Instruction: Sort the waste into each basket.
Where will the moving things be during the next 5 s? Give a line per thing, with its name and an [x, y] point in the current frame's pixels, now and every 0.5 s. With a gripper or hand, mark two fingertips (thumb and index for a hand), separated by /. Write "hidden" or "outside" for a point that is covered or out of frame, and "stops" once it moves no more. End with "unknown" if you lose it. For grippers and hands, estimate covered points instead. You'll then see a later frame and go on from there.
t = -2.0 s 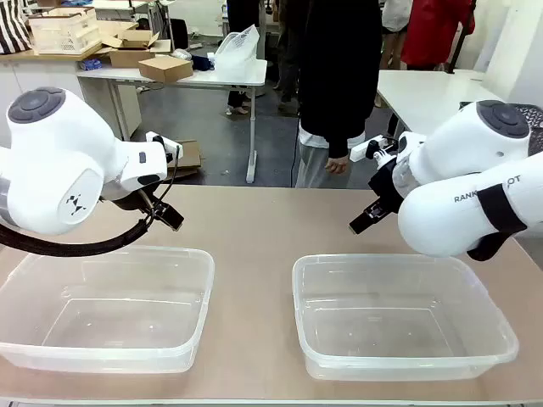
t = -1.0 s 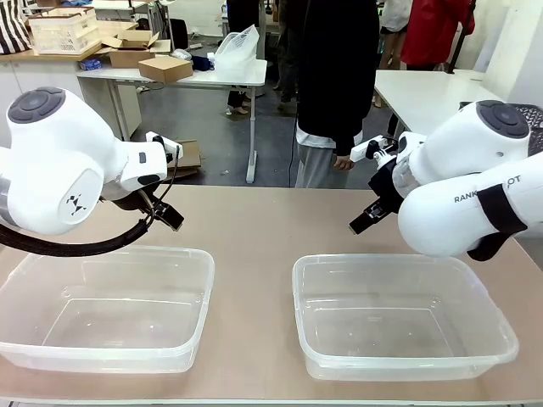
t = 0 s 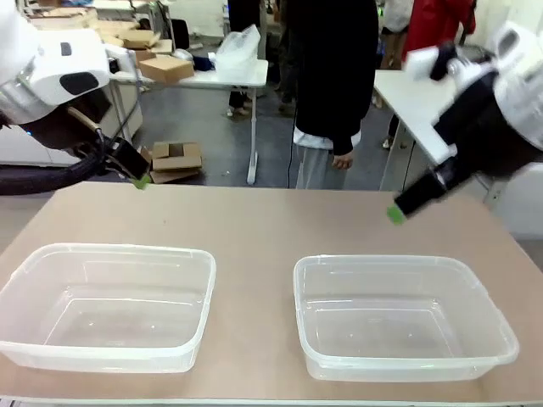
dark gray woven basket: hidden hidden [497, 132] [462, 136] [445, 165] [449, 207] [451, 215] [451, 215] hidden hidden hidden
crushed black can: hidden hidden hidden [480, 126] hidden hidden hidden [465, 199] hidden hidden hidden
crushed red can: hidden hidden hidden hidden [416, 182] [439, 222] [446, 232] [448, 232] hidden hidden hidden
crushed red can: hidden hidden hidden hidden [448, 182] [460, 230] [462, 242] [462, 242] hidden hidden hidden
clear plastic bottle: hidden hidden hidden [460, 136] [434, 164] [440, 206] [444, 215] [444, 215] hidden hidden hidden
hand on the left: [351, 162]/[344, 169] [421, 128]/[414, 145] [469, 104]/[462, 128] [433, 121]/[428, 138] [460, 154]/[461, 169] [482, 210]/[489, 231] [452, 181]/[458, 198] [408, 130]/[414, 140] outside outside outside
hand on the right: outside outside [526, 90]/[535, 90] [491, 116]/[501, 114] outside [436, 155]/[442, 157] [441, 147]/[450, 153] [447, 138]/[460, 148] outside outside outside
robot's left gripper: [141, 184]/[99, 165] [154, 185]/[114, 165] [59, 107]/[55, 140] [7, 75]/[16, 128] [17, 84]/[23, 134] [16, 84]/[22, 134] [16, 83]/[23, 133] outside outside outside outside
robot's right gripper: [431, 193]/[392, 216] [446, 206]/[403, 227] outside outside outside outside outside [541, 141]/[532, 91] [321, 244]/[276, 239] [327, 231]/[282, 223] [274, 257]/[220, 255]

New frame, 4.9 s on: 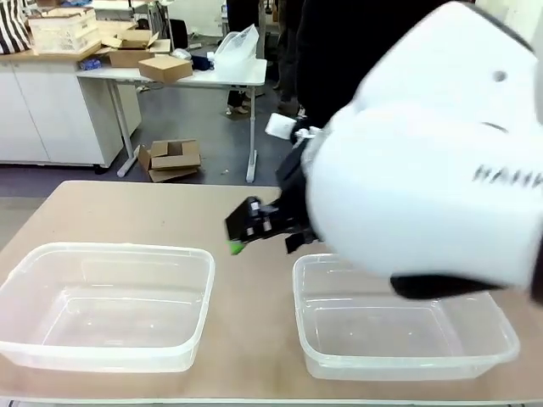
clear plastic bin: [103, 307] [103, 307] [103, 307] [103, 307] [103, 307] [103, 307] [103, 307] [103, 307] [99, 307] [95, 304] [89, 288]
crushed black can: hidden [462, 202] [457, 198] hidden hidden [478, 219] hidden hidden hidden hidden [461, 202]
crushed red can: hidden [444, 197] [431, 184] [445, 192] hidden hidden hidden hidden hidden hidden [411, 192]
hand on the left: outside [432, 178]/[437, 195] [430, 170]/[427, 183] [441, 176]/[440, 192] outside outside outside outside outside outside [421, 187]/[418, 200]
hand on the right: outside [442, 182]/[461, 196] [440, 178]/[456, 195] [442, 169]/[449, 178] [463, 183]/[473, 184] [475, 192]/[488, 188] outside outside outside outside [454, 187]/[481, 203]
robot's left gripper: outside outside outside outside outside outside outside [14, 302]/outside [15, 304]/outside [12, 303]/[10, 303] [4, 290]/[2, 290]
robot's right gripper: [287, 251]/[235, 248] [271, 274]/[218, 275] [268, 277]/[214, 277] [253, 282]/[202, 279] [233, 287]/[185, 286] [230, 287]/[183, 286] [230, 287]/[182, 287] [216, 293]/[198, 293] [211, 296]/[204, 296] [204, 296]/[202, 296] [205, 282]/[203, 282]

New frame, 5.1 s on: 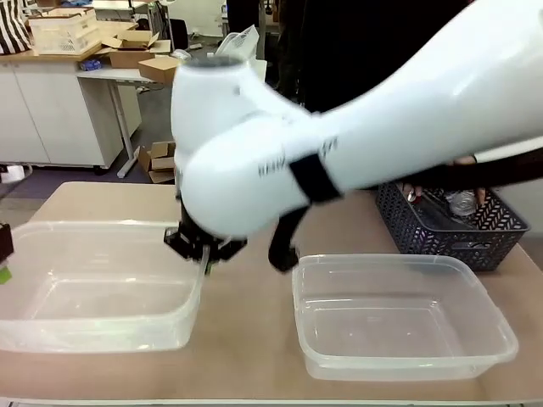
clear plastic bin: [88, 285] [78, 203] [97, 220] [204, 181] [268, 189] [269, 191] stops
crushed black can: [461, 202] [456, 187] [458, 191] [448, 193] [444, 187] [440, 179] [436, 171] [359, 127] [282, 82] [262, 118] [243, 154]
crushed red can: [411, 192] [420, 195] [409, 193] hidden [411, 192] [411, 196] [411, 201] [411, 201] [410, 201] [357, 189] [305, 178]
hand on the left: [421, 187]/[418, 200] [438, 172]/[450, 186] [420, 176]/[421, 194] [428, 174]/[436, 193] [434, 168]/[443, 185] [430, 172]/[437, 188] [426, 176]/[430, 191] [355, 130]/[350, 153] [284, 85]/[270, 114] [273, 107]/[259, 130] [261, 129]/[248, 145]
hand on the right: [454, 187]/[481, 203] [438, 165]/[453, 172] [443, 168]/[467, 178] [443, 165]/[450, 171] [438, 164]/[447, 173] [440, 161]/[450, 169] [441, 159]/[452, 165] [423, 173]/[432, 176] [404, 188]/[412, 187] stops
robot's left gripper: outside outside outside [132, 171]/[129, 172] [186, 175]/[183, 176] [187, 179]/[185, 180] stops
robot's right gripper: [207, 268]/[205, 268] [209, 194]/[207, 193] [223, 202]/[221, 202] [337, 162]/[335, 162] [371, 189]/[369, 188] [363, 189]/[361, 189] stops

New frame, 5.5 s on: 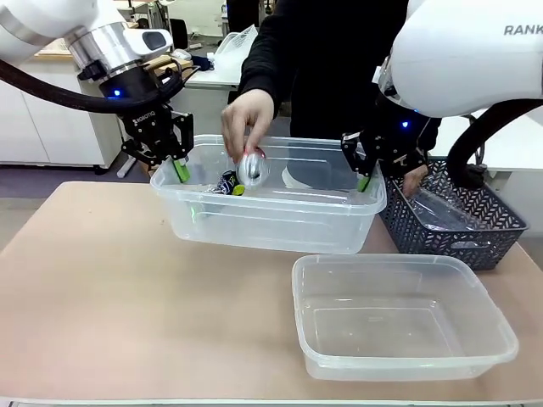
clear plastic bin: [269, 193] [269, 193] [269, 193] [269, 193] [269, 193] [269, 193] [269, 193] [275, 174] [281, 162] [287, 153] [291, 148]
crushed black can: [224, 190] [223, 190] [222, 190] [222, 190] [222, 190] [222, 190] [222, 190] [229, 174] [234, 165] [239, 157] [243, 153]
crushed red can: [253, 166] [251, 182] [250, 188] [248, 189] [246, 190] [246, 190] [246, 190] [253, 172] [259, 163] [264, 155] [267, 150]
crushed red can: hidden hidden [277, 85] [280, 148] [285, 193] [284, 194] [283, 193] [291, 174] [295, 164] [297, 156] [299, 152]
hand on the left: [249, 152]/[238, 160] [338, 120]/[327, 139] [323, 86]/[304, 116] [289, 90]/[266, 115] [288, 123]/[287, 145] [238, 128]/[263, 167] [217, 115]/[231, 165] [216, 113]/[224, 160] [223, 109]/[226, 153] [232, 105]/[230, 145] [238, 103]/[232, 141]
hand on the right: [406, 194]/[415, 189] outside outside [424, 132]/[422, 141] outside [367, 114]/[344, 163] [357, 124]/[329, 172] [355, 123]/[333, 169] [356, 117]/[337, 159] [357, 110]/[340, 149] [358, 105]/[342, 142]
robot's left gripper: [187, 179]/[185, 180] [187, 179]/[185, 180] [187, 179]/[185, 180] [187, 179]/[185, 180] [187, 179]/[185, 180] [187, 179]/[185, 180] [187, 179]/[185, 180] [195, 167]/[193, 168] [224, 137]/[222, 137] [222, 143]/[220, 144] [222, 144]/[220, 145]
robot's right gripper: [364, 189]/[362, 189] [364, 189]/[362, 189] [364, 189]/[362, 189] [364, 189]/[362, 189] [364, 189]/[362, 189] [364, 189]/[362, 189] [364, 189]/[362, 189] [366, 171]/[364, 171] [371, 139]/[370, 139] [365, 145]/[363, 145] [365, 145]/[363, 145]

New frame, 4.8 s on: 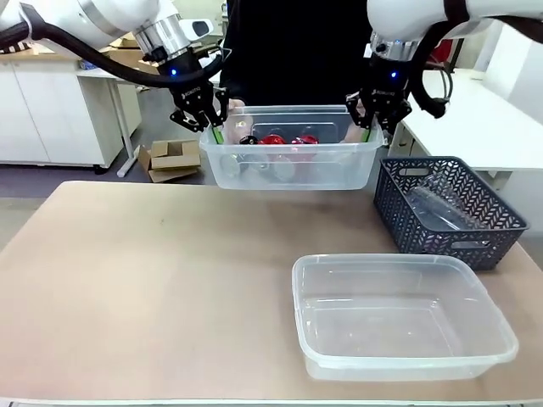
clear plastic bin: [291, 148] [291, 148] [292, 153] [292, 157] [291, 159] [290, 162] [288, 160] [263, 143] [160, 138] [62, 173] [72, 204]
crushed black can: [243, 153] [243, 153] [243, 156] [242, 159] [242, 161] [242, 163] [246, 159] [237, 140] [219, 117] hidden [109, 184]
crushed red can: [267, 150] [267, 150] [268, 153] [268, 156] [267, 158] [267, 161] [268, 157] [251, 146] [165, 140] [86, 165] [105, 198]
crushed red can: [299, 152] [299, 152] [299, 157] [299, 161] [300, 163] [301, 166] [304, 165] [280, 150] [185, 139] [96, 168] [84, 209]
hand on the left: [238, 103]/[232, 141] [238, 103]/[232, 141] [238, 106]/[232, 145] [237, 108]/[232, 148] [237, 110]/[231, 150] [236, 112]/[231, 153] [231, 108]/[235, 150] [211, 96]/[213, 131] [186, 83]/[176, 106] outside [97, 144]/[103, 154]
hand on the right: [358, 105]/[342, 142] [358, 105]/[342, 142] [357, 109]/[334, 153] [357, 113]/[331, 157] [358, 117]/[329, 159] [358, 121]/[328, 161] [357, 121]/[329, 160] [333, 110]/[312, 160] [298, 110]/[287, 156] [317, 147]/[313, 160] [358, 181]/[367, 188]
robot's left gripper: [222, 144]/[220, 145] [224, 143]/[218, 145] [235, 133]/[207, 144] [234, 135]/[199, 149] [234, 133]/[197, 147] [234, 133]/[197, 147] [239, 115]/[201, 135] [226, 171]/[178, 194] [229, 235]/[175, 246] [271, 275]/[214, 286] [374, 375]/[315, 376]
robot's right gripper: [365, 145]/[363, 145] [368, 146]/[360, 144] [375, 145]/[357, 143] [388, 146]/[350, 141] [389, 146]/[347, 141] [389, 145]/[347, 140] [382, 145]/[338, 138] [469, 223]/[409, 212] [495, 240]/[431, 227] outside/[480, 238] outside

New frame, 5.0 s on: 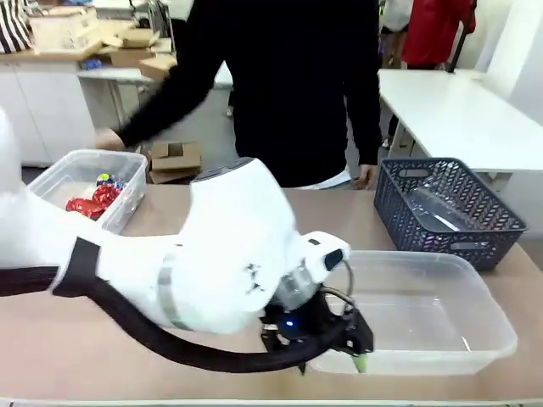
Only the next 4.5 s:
hand on the left: [97, 144]/[103, 154] [234, 167]/[229, 181] [371, 189]/[354, 208] [452, 198]/[430, 219] [447, 187]/[430, 204] [442, 186]/[430, 205] [438, 188]/[431, 211] [433, 189]/[431, 216] [428, 195]/[422, 212] [423, 200]/[413, 207]
hand on the right: [358, 181]/[367, 188] [385, 176]/[403, 192] [412, 171]/[440, 195] [428, 166]/[459, 195] [431, 163]/[452, 189] [430, 163]/[446, 185] [428, 164]/[441, 181] [427, 165]/[435, 177] [429, 177]/[443, 187] [431, 189]/[452, 197]
robot's left gripper: [374, 375]/[315, 376] [354, 366]/[295, 366] [344, 321]/[289, 323] [332, 322]/[281, 328] [330, 322]/[279, 327] [326, 318]/[277, 322] [319, 324]/[295, 326] [314, 326]/[308, 326] stops
robot's right gripper: outside outside outside/[494, 239] [512, 270]/[457, 261] [514, 275]/[459, 267] [510, 307]/[458, 299] [489, 311]/[468, 307] [480, 311]/[475, 311] stops

